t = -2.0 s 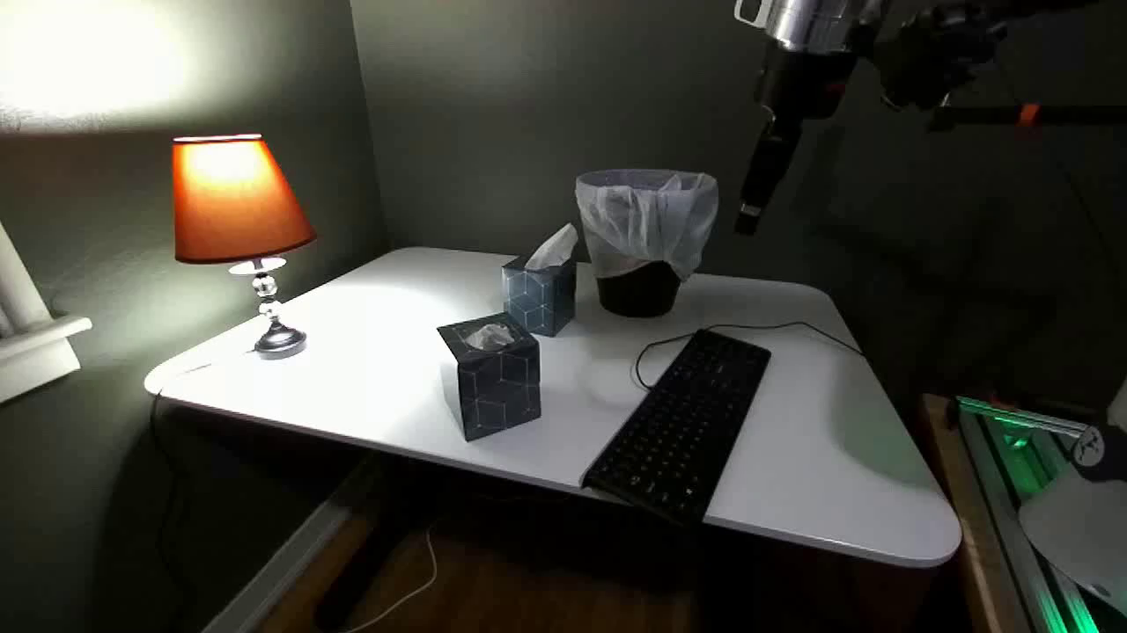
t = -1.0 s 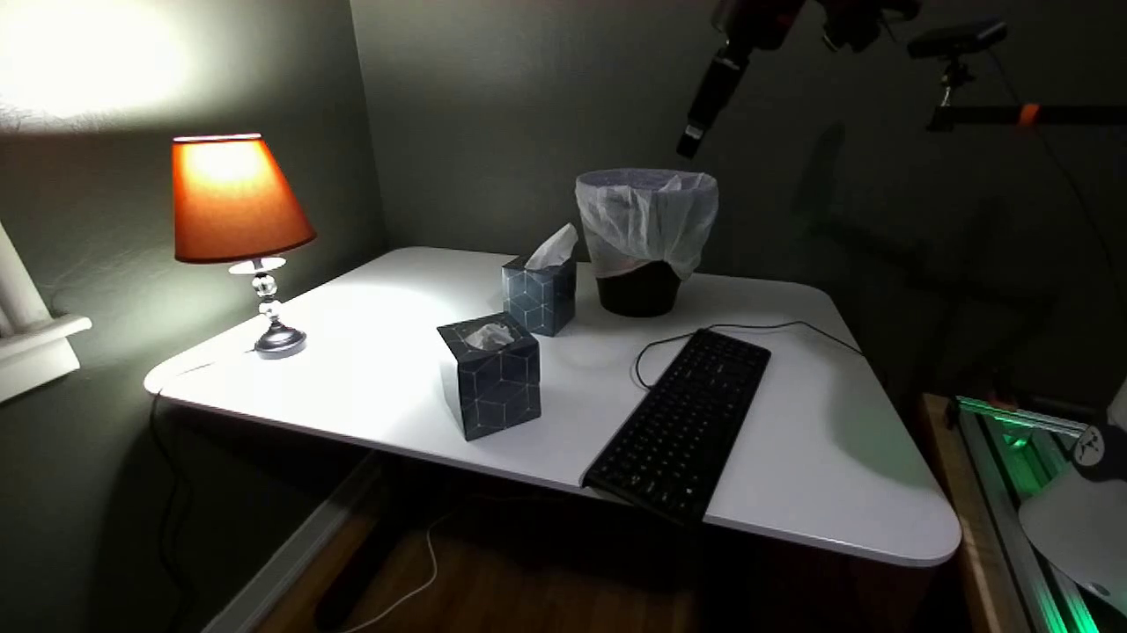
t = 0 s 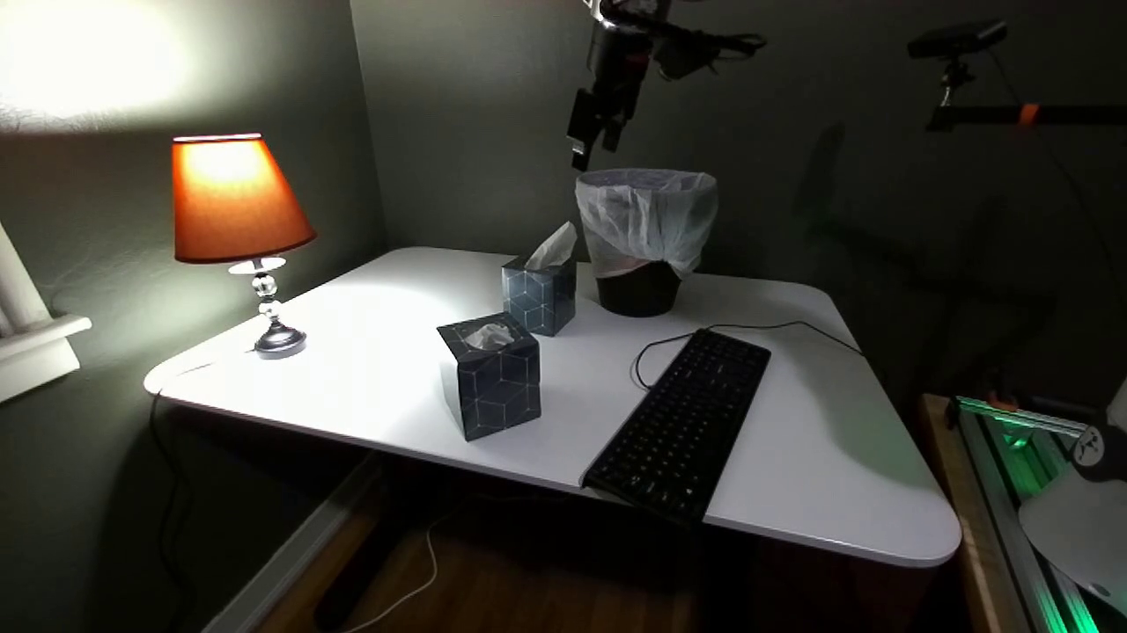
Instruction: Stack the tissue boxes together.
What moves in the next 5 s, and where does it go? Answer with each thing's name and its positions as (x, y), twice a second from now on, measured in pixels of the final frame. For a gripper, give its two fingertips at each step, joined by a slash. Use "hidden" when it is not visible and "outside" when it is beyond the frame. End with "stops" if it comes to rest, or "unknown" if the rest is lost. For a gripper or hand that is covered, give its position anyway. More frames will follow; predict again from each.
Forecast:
blue patterned tissue box: (539, 294) (539, 294) (539, 294) (539, 294) (539, 294) (539, 294) (538, 294) (535, 295) (532, 297) (529, 299) (517, 288)
gripper: (608, 150)/(581, 169) (606, 151)/(576, 167) (585, 180)/(555, 197) (563, 210)/(533, 229) (552, 235)/(523, 256) (542, 252)/(516, 274) (535, 262)/(512, 283) (527, 273)/(516, 284) (520, 277)/(518, 278) (517, 278)/(516, 280) (505, 261)/(504, 262)

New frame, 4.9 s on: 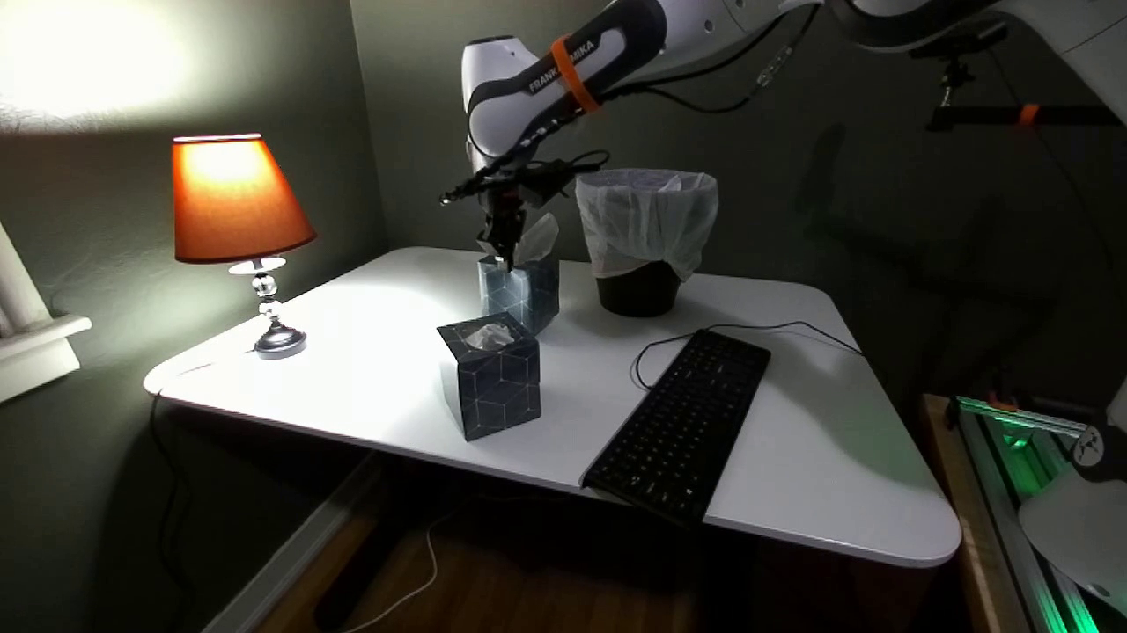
blue patterned tissue box: (519, 294) (511, 274) (518, 264) (528, 253) (523, 247) (522, 262) (513, 269) (504, 276) (496, 282) (490, 287) (486, 290)
gripper: (508, 267)/(507, 269) (501, 246)/(500, 248) (514, 236)/(514, 238) (527, 223)/(528, 225) (529, 213)/(531, 215) (534, 227)/(537, 229) (528, 229)/(530, 231) (521, 233)/(524, 235) (516, 245)/(518, 247) (508, 250)/(510, 252) (494, 249)/(508, 258)

